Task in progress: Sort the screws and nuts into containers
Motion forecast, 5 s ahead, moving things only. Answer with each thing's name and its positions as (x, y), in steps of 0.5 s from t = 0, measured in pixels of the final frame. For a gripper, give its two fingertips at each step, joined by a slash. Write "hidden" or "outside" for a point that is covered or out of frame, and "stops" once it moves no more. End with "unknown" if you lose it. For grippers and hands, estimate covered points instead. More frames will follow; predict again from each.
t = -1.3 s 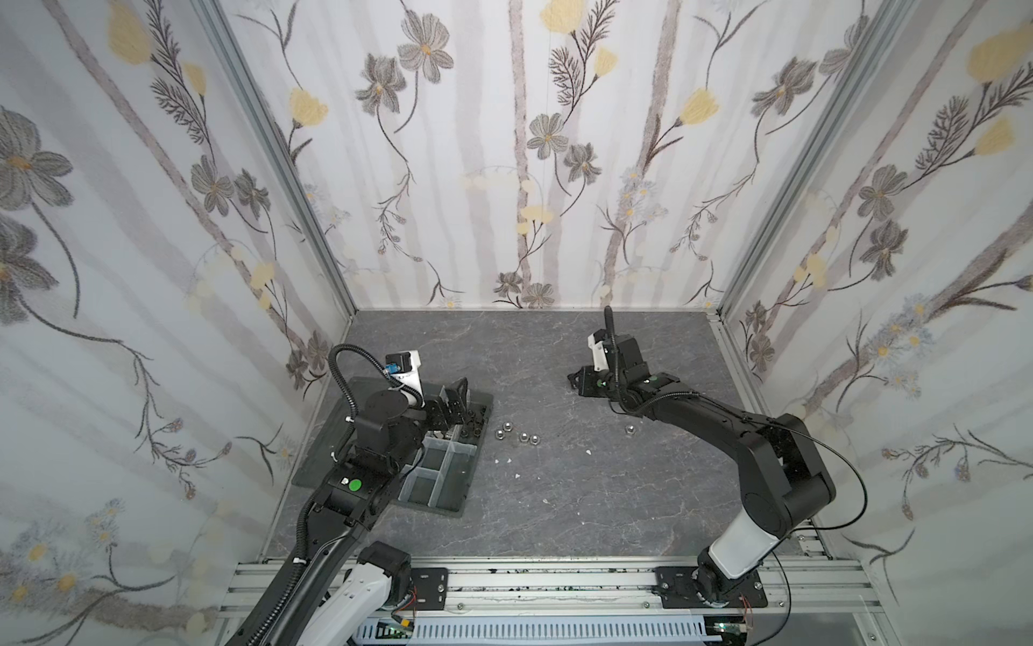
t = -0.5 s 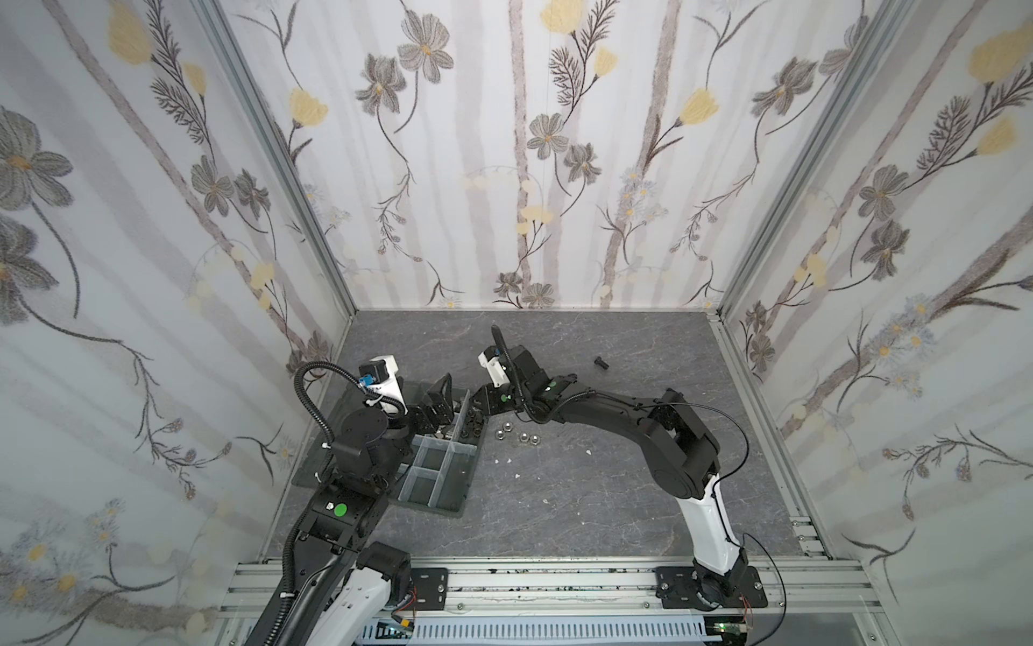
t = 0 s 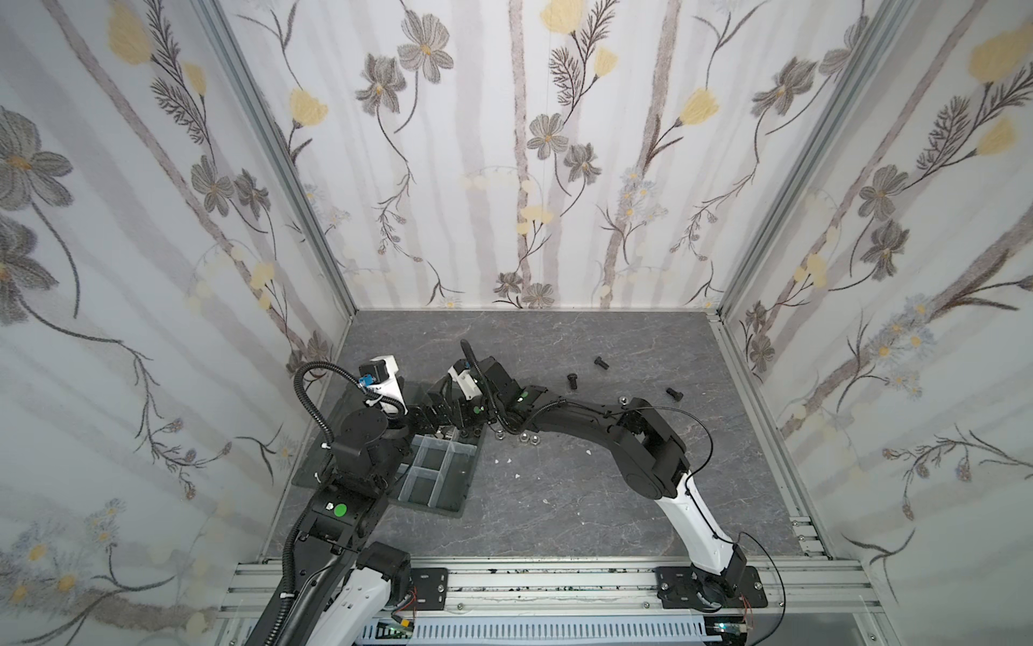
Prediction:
robot's left gripper: (404, 380)/(449, 376) (406, 380)/(451, 377) (418, 376)/(458, 374) (463, 383)/(489, 386) (495, 408)/(511, 411) (498, 425)/(511, 429) (498, 432)/(512, 436) (492, 435)/(509, 440) (496, 435)/(509, 439) (501, 433)/(509, 435) (497, 422)/(505, 424)
robot's right gripper: (443, 415)/(447, 414) (437, 415)/(445, 414) (448, 406)/(459, 404) (506, 388)/(516, 388) (561, 386)/(571, 388) (582, 396)/(591, 398) stops

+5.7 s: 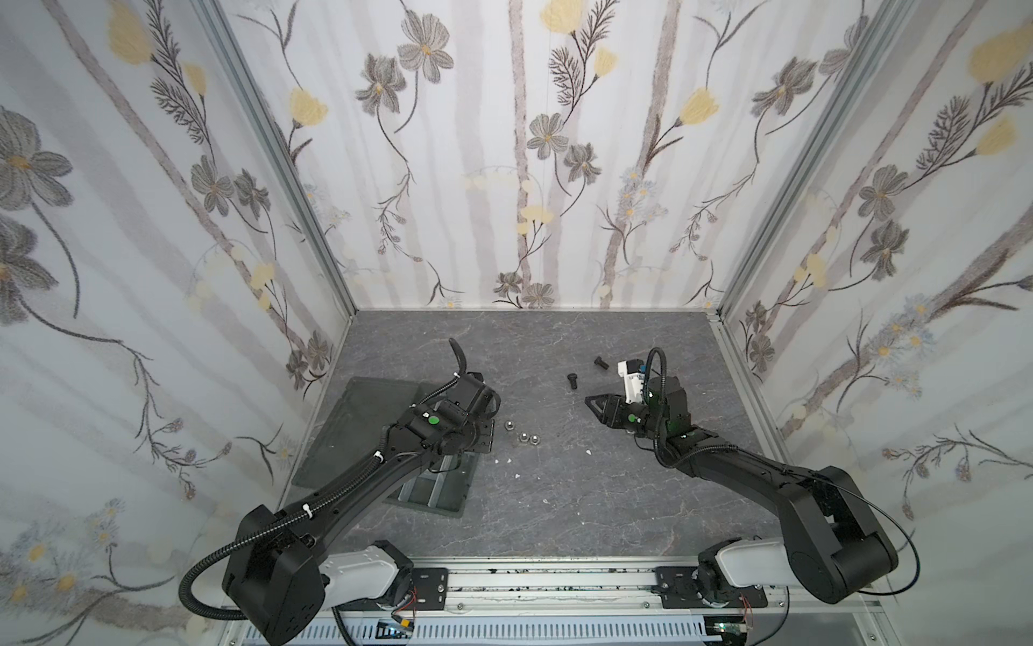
robot's left gripper: (475, 433)/(484, 434) (464, 455)/(473, 456) (451, 465)/(471, 466) (447, 427)/(479, 427) (439, 391)/(484, 392) (429, 380)/(476, 382) (426, 386)/(473, 388) (423, 388)/(470, 390) (419, 388)/(466, 389) (412, 388)/(460, 387) (408, 387)/(457, 386)
robot's right gripper: (586, 400)/(596, 401) (584, 400)/(593, 401) (583, 401)/(592, 401) (554, 403)/(567, 401) (522, 418)/(539, 411) (507, 428)/(524, 419) (505, 430)/(521, 422) (506, 426)/(514, 422) (509, 423)/(515, 420) (497, 424)/(503, 420) (465, 447)/(471, 442)

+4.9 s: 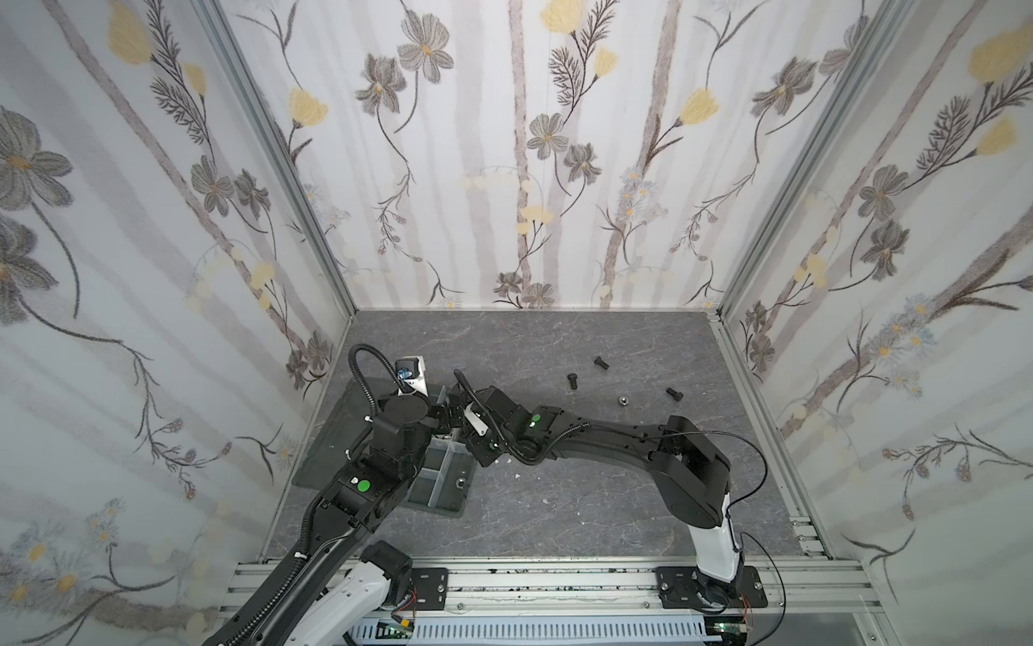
robot's left gripper: (408, 387)/(457, 386) (405, 389)/(454, 388) (400, 389)/(450, 387) (398, 368)/(450, 366) (447, 375)/(492, 385) (485, 408)/(516, 417) (508, 427)/(528, 434) (512, 437)/(526, 441) (515, 441)/(530, 446) (519, 435)/(529, 439) (517, 432)/(524, 434)
robot's right gripper: (470, 445)/(476, 440) (457, 456)/(464, 451) (453, 462)/(465, 452) (477, 438)/(491, 430) (546, 408)/(561, 405) (603, 405)/(618, 409) (619, 401)/(632, 406) stops

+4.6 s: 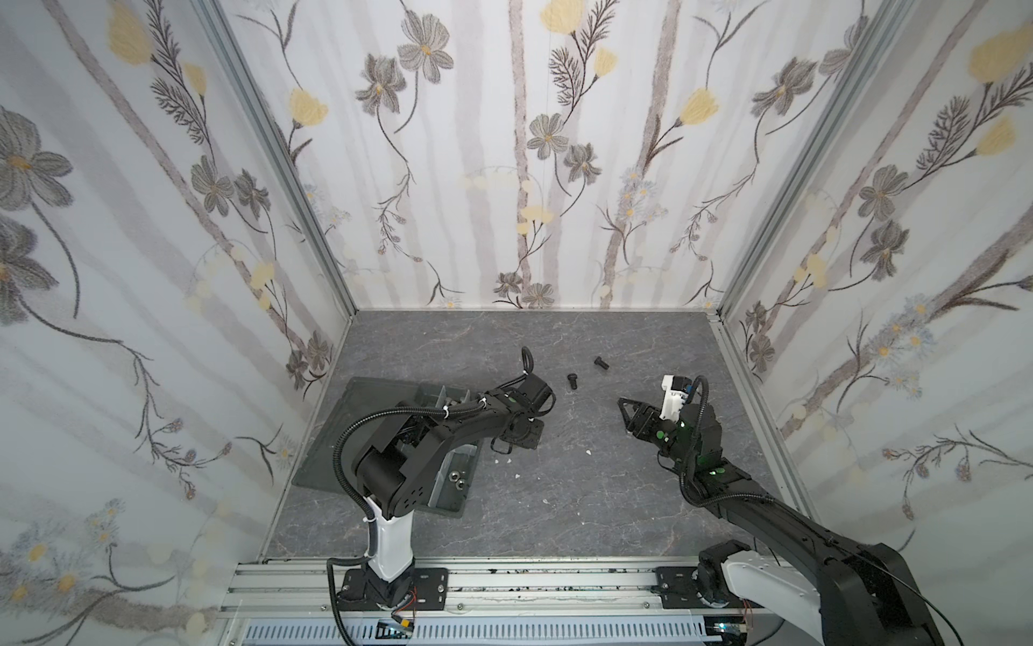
robot's left gripper: (520, 435)/(529, 438) (514, 430)/(522, 432) (478, 437)/(486, 437) (450, 457)/(459, 456) (447, 455)/(466, 452) (450, 421)/(476, 418) (434, 401)/(471, 400) (427, 405)/(467, 406) (426, 405)/(467, 407) (425, 405)/(467, 407) (415, 404)/(459, 404)
robot's right gripper: (619, 401)/(633, 406) (620, 400)/(633, 405) (619, 401)/(631, 405) (619, 400)/(631, 404) (610, 399)/(623, 404) (564, 413)/(579, 412) (543, 423)/(559, 420) (528, 438)/(546, 431) (530, 441)/(546, 435) (531, 440)/(540, 437) (523, 436)/(530, 433)

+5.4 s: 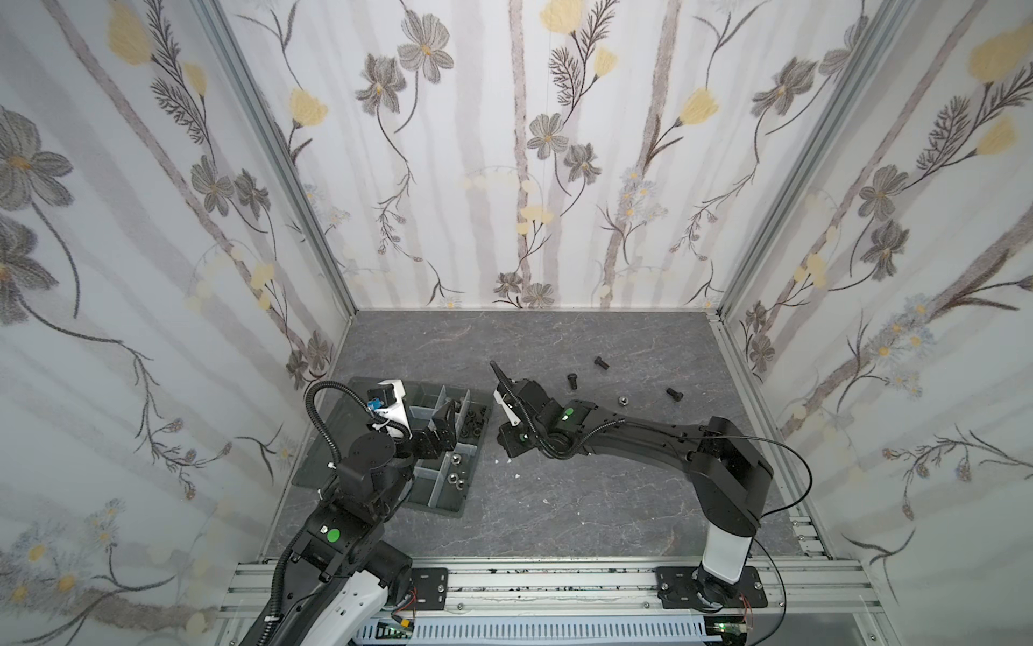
robot's left gripper: (407, 403)/(453, 402) (406, 404)/(451, 402) (406, 404)/(451, 402) (415, 395)/(460, 395) (453, 382)/(498, 386) (500, 379)/(545, 389) (545, 374)/(587, 387) (582, 379)/(619, 394) (597, 392)/(625, 406) (608, 396)/(630, 408) (617, 397)/(631, 405)
robot's right gripper: (500, 439)/(506, 436) (469, 455)/(475, 452) (455, 463)/(465, 457) (460, 455)/(474, 448) (511, 435)/(524, 431) (588, 407)/(600, 409) (641, 402)/(653, 409) (650, 400)/(667, 413) (661, 399)/(679, 416) stops

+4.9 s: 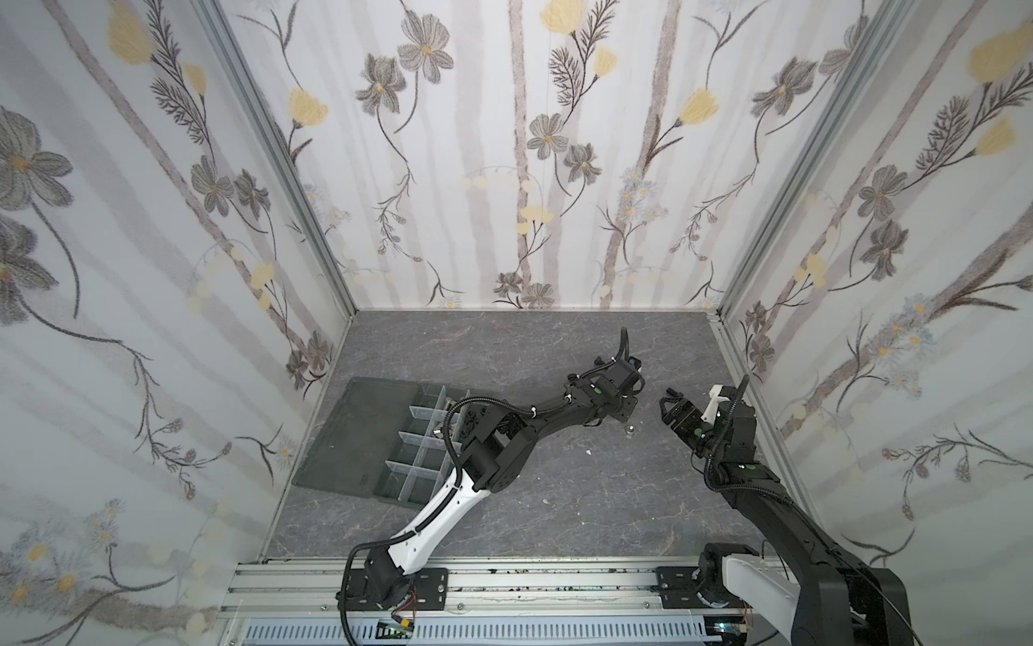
robot's left gripper: (616, 397)/(631, 406) (619, 398)/(626, 402) (615, 396)/(621, 400) (595, 393)/(602, 396) (554, 409)/(562, 412) (501, 423)/(508, 424) (462, 445)/(470, 444) (453, 464)/(468, 461) (456, 427)/(487, 423) (448, 401)/(490, 404) (443, 406)/(486, 411)
robot's right gripper: (662, 400)/(680, 418) (661, 400)/(680, 418) (660, 399)/(679, 415) (639, 393)/(659, 404) (610, 391)/(631, 398) (586, 397)/(609, 402) (578, 397)/(601, 402) (577, 396)/(600, 400) (602, 390)/(630, 395) (617, 413)/(642, 418) (619, 429)/(640, 432)

